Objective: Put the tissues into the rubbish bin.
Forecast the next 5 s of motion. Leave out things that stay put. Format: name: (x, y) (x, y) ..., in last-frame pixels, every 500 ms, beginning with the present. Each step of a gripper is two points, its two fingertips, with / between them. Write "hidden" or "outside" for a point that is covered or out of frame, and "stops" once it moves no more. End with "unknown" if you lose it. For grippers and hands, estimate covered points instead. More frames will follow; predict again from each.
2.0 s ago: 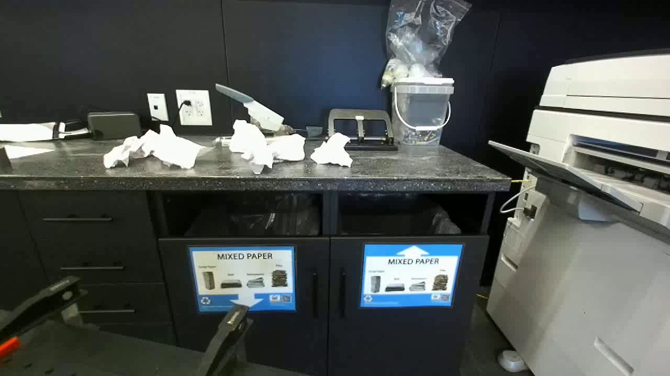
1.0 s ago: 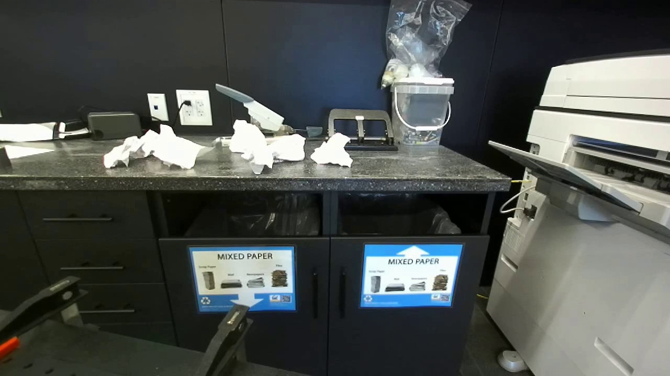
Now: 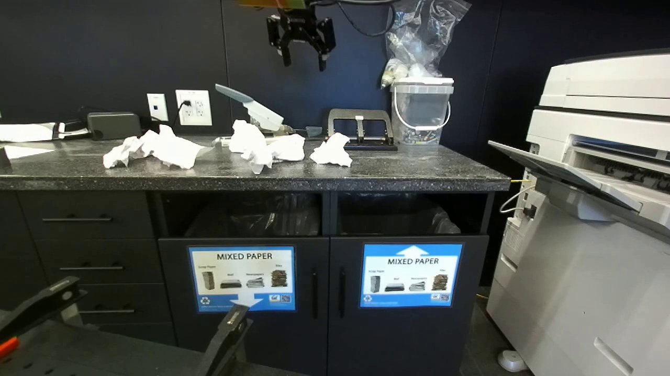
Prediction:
crumpled white tissue: (332, 151) (332, 151) (332, 151) (332, 151) (332, 151) (333, 153) (336, 156) (335, 160) (317, 171) (278, 202) (254, 220)
gripper: (323, 70)/(290, 67) (345, 103)/(315, 98) (351, 131)/(325, 124) (348, 143)/(323, 136) (349, 148)/(325, 143) (343, 154)/(332, 152) (340, 158)/(338, 158) (339, 163)/(336, 163) (322, 176)/(318, 175) (280, 206)/(276, 206) (252, 220)/(249, 219)

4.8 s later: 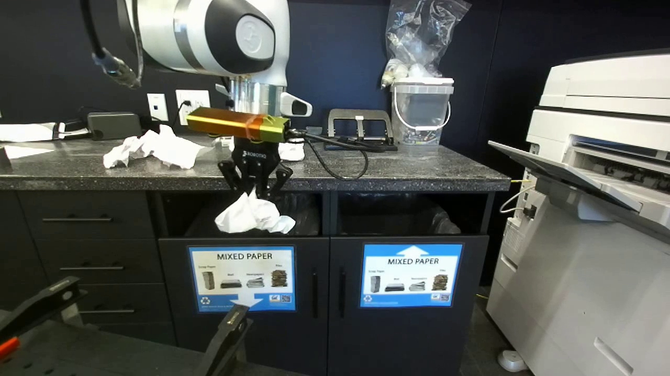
crumpled white tissue: (253, 214) (255, 228) (265, 252) (272, 266) (268, 257) (261, 244) (259, 238) hidden hidden hidden hidden
gripper: (257, 214)/(253, 213) (252, 224)/(248, 224) (258, 243)/(254, 243) (268, 264)/(264, 264) (262, 241)/(259, 241) (266, 233)/(263, 232) (268, 223)/(266, 222) (255, 209)/(252, 208) (247, 217)/(244, 217) (255, 214)/(253, 213) (266, 216)/(264, 215)

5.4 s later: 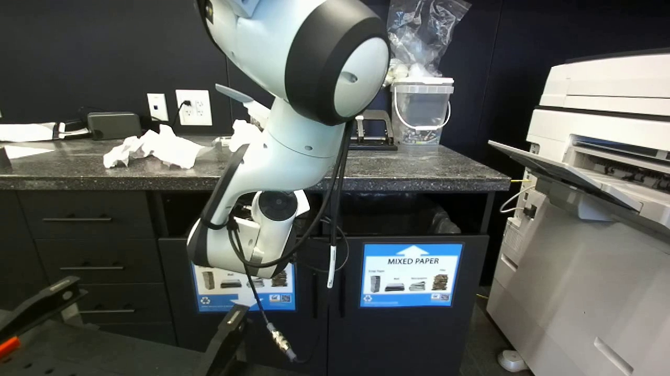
gripper: (270, 221)/(258, 216) (280, 226)/(252, 218) (278, 220)/(249, 213) (275, 219)/(246, 209) (270, 223)/(239, 218) (261, 216)/(227, 211) (266, 220)/(228, 214) (245, 160)/(207, 157) (231, 93)/(192, 96) (253, 112)/(219, 115) (273, 141)/(241, 144)

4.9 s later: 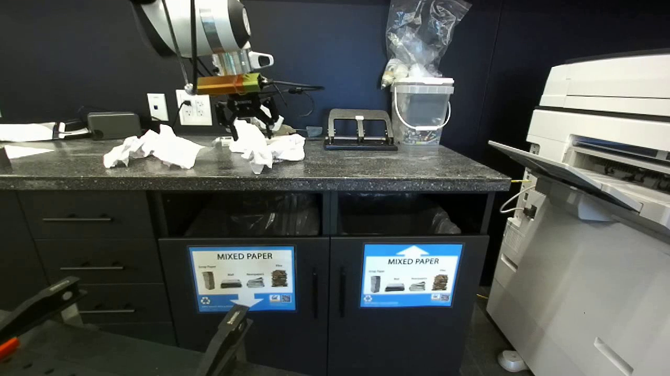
long crumpled white tissue: (274, 151) (275, 151) (278, 154) (269, 162) (250, 175) (235, 198) (225, 230) (238, 243) (237, 239) (241, 232) hidden
gripper: (270, 138)/(239, 140) (283, 154)/(254, 155) (279, 159)/(267, 160) (275, 168)/(272, 168) (250, 181)/(246, 181) (221, 206)/(215, 206) (214, 241)/(208, 241) (229, 244)/(224, 244) (227, 232)/(222, 231) (234, 218)/(230, 217) (246, 215)/(242, 213)

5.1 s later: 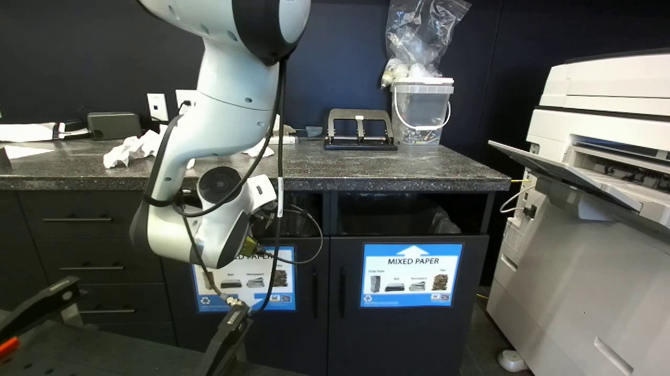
gripper: (246, 215)/(242, 214) (248, 215)/(244, 214) (253, 218)/(250, 217) (254, 218)/(251, 217) (259, 221)/(245, 215) (263, 228)/(237, 217) (264, 227)/(236, 220) (257, 217)/(226, 213) (234, 230)/(199, 226) (218, 203)/(176, 202) (208, 114)/(168, 120)

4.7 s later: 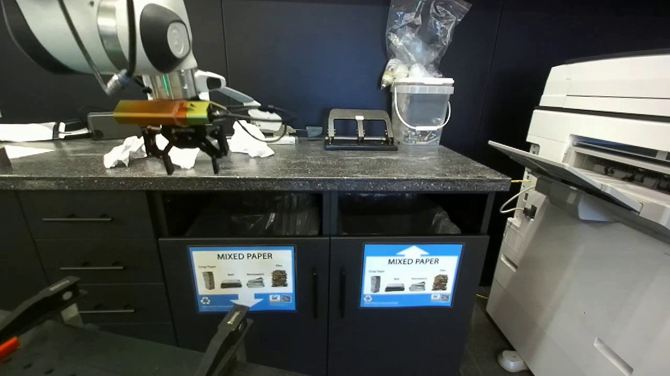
gripper: (215, 173)/(173, 174) (204, 99)/(165, 106) (234, 107)/(202, 116) (272, 120)/(246, 130) (277, 129)/(253, 138) (270, 139)/(246, 144) (267, 146)/(244, 153) (267, 149)/(252, 155) (264, 152)/(260, 154) (261, 156)/(258, 157) (253, 155)/(250, 156)

